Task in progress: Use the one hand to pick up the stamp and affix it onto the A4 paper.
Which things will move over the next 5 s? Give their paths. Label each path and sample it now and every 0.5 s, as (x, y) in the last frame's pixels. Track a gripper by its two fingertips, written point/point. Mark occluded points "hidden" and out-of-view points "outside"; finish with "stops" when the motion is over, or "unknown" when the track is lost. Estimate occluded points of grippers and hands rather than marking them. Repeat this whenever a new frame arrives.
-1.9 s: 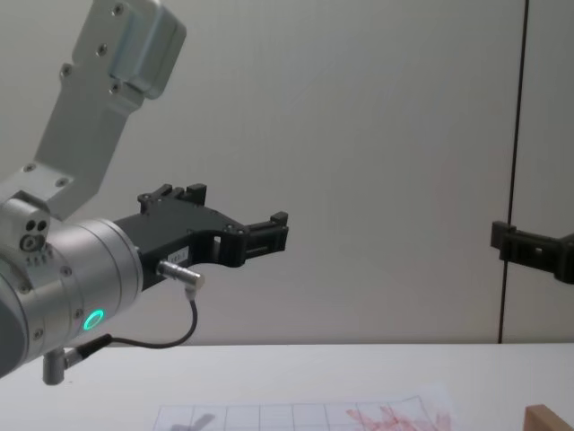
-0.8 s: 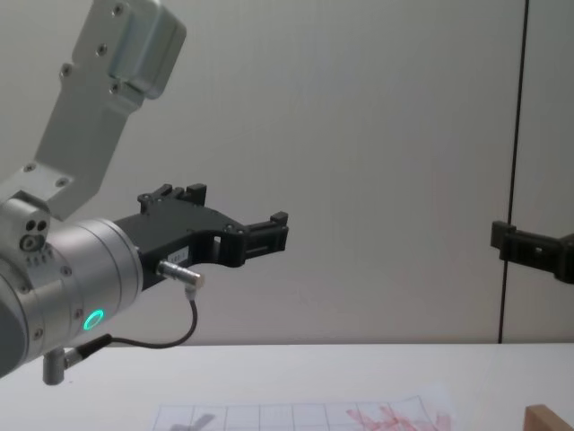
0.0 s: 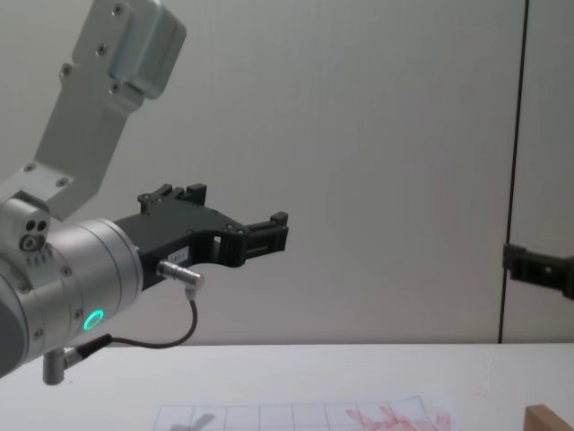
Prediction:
wooden stamp: (547, 427) (547, 427) hidden hidden hidden hidden (528, 419) (471, 397) (425, 391) (399, 406) (372, 422)
right gripper: (508, 256)/(572, 231) (518, 321)/(572, 296) (518, 358)/(572, 333) (519, 395)/(572, 370) (520, 417)/(570, 395) (522, 418)/(559, 403) (513, 414)/(540, 405) (458, 390)/(484, 380) (414, 383)/(439, 372) (387, 402)/(413, 391) (360, 421)/(386, 411)

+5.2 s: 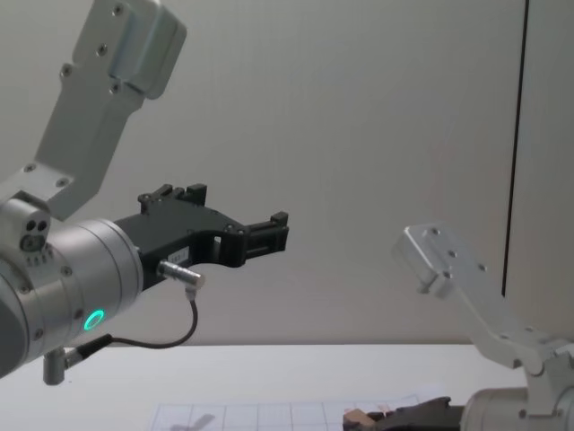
wooden stamp: (361, 428) (359, 429) (357, 429) (357, 423) (369, 384) (426, 353) (496, 379) (547, 409) hidden hidden (569, 425)
right gripper: (349, 429)/(375, 418) (347, 429)/(372, 422) (346, 429)/(370, 425) (345, 424)/(370, 418) (355, 380)/(381, 370) (411, 346)/(437, 337) (479, 373)/(506, 363) (533, 405)/(558, 395) (551, 413)/(572, 400) (549, 406)/(572, 388) (540, 368)/(572, 347)

